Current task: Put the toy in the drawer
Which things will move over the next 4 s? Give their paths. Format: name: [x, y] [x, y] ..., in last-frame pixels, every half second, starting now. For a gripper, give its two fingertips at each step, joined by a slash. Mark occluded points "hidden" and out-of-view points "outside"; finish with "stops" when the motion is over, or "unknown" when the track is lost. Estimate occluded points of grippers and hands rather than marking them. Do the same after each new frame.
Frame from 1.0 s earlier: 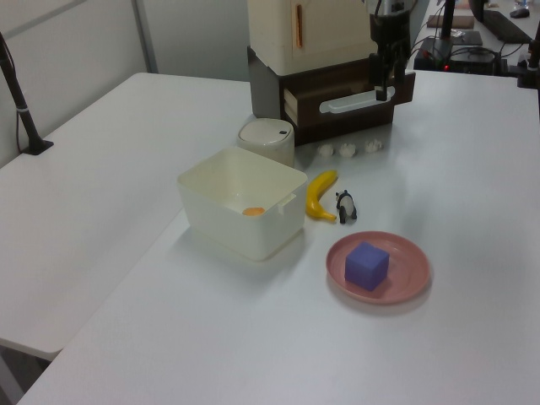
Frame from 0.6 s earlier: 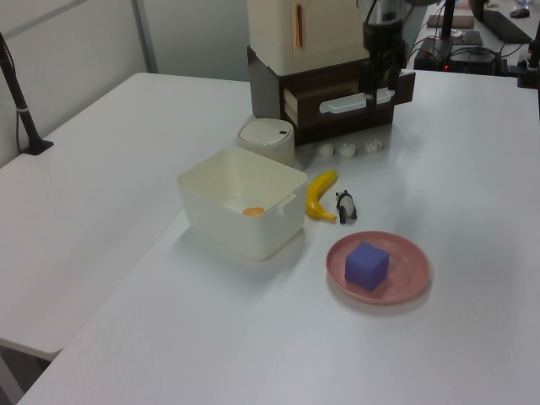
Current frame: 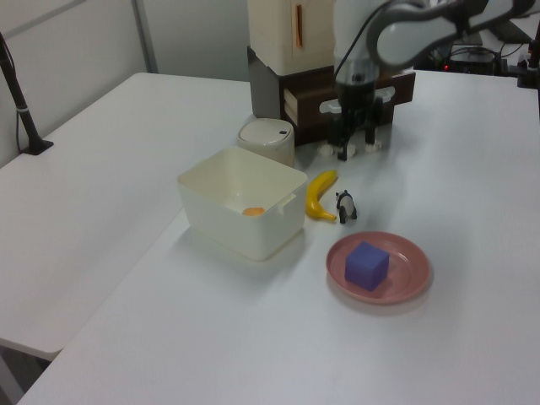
black and white panda toy: [346, 206] [346, 206] [344, 208] [357, 152] [363, 79] [363, 61] [359, 73] hidden hidden
gripper: [369, 147]/[343, 162] [356, 192]/[332, 207] [348, 208]/[336, 215] [360, 151]/[350, 159] [364, 78]/[353, 83] [365, 65]/[353, 68] [365, 66]/[342, 73] [379, 64]/[358, 74] [393, 69]/[380, 85]

